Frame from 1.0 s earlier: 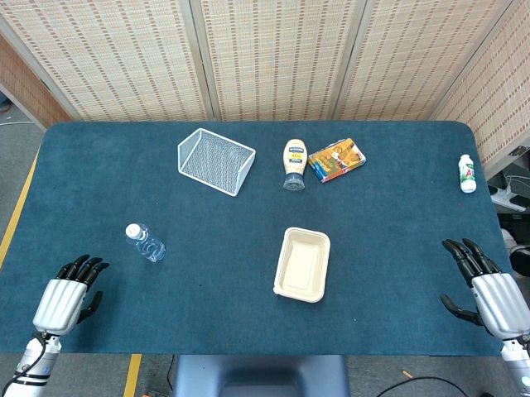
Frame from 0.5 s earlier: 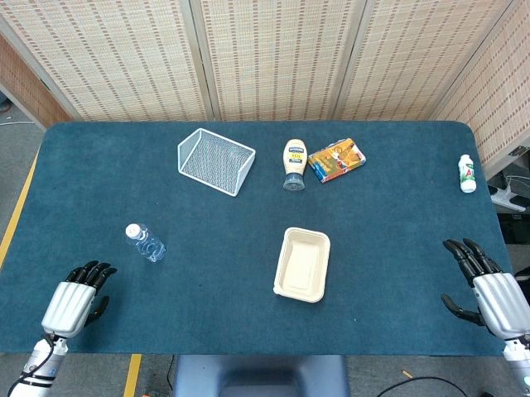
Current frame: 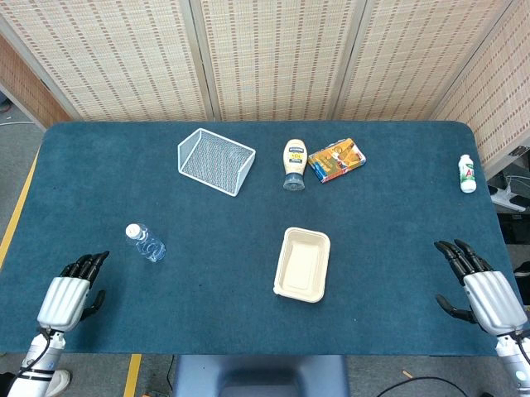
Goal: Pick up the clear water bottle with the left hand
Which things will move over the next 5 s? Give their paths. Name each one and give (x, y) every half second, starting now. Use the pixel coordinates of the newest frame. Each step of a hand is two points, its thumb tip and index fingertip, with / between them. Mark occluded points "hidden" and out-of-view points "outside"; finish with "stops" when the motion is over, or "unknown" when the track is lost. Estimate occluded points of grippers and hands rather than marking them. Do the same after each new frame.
clear water bottle: (147, 243) (147, 243) (149, 241) (149, 240) (148, 238) (142, 223) (148, 223) (143, 222) (132, 221) (143, 221) (135, 213)
left robot hand: (104, 290)/(108, 252) (122, 272)/(118, 232) (150, 261)/(135, 225) (156, 251)/(141, 216) (154, 242)/(139, 218) (147, 233)/(144, 207) (154, 229)/(155, 206) (144, 227)/(147, 206) (136, 228)/(130, 204) (147, 224)/(134, 200) (141, 216)/(129, 192)
right robot hand: (437, 296)/(435, 243) (434, 299)/(431, 246) (432, 301)/(427, 248) (432, 301)/(426, 248) (432, 301)/(426, 249) (431, 301)/(426, 249) (431, 302)/(425, 250) stops

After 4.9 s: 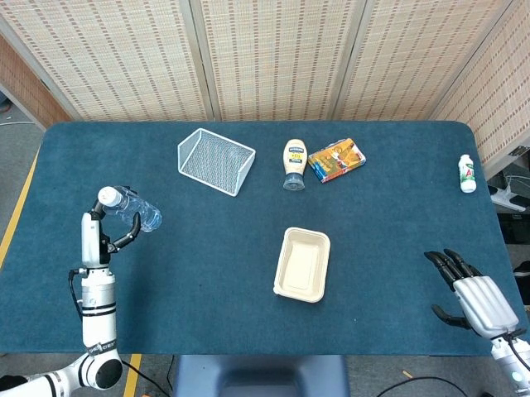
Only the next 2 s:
clear water bottle: (132, 209) (151, 227) (142, 219) (152, 235) (155, 233)
left robot hand: (137, 213)/(126, 188) (157, 231)/(139, 208) (149, 222)/(142, 199) (160, 238)/(151, 215) (162, 244)/(150, 213)

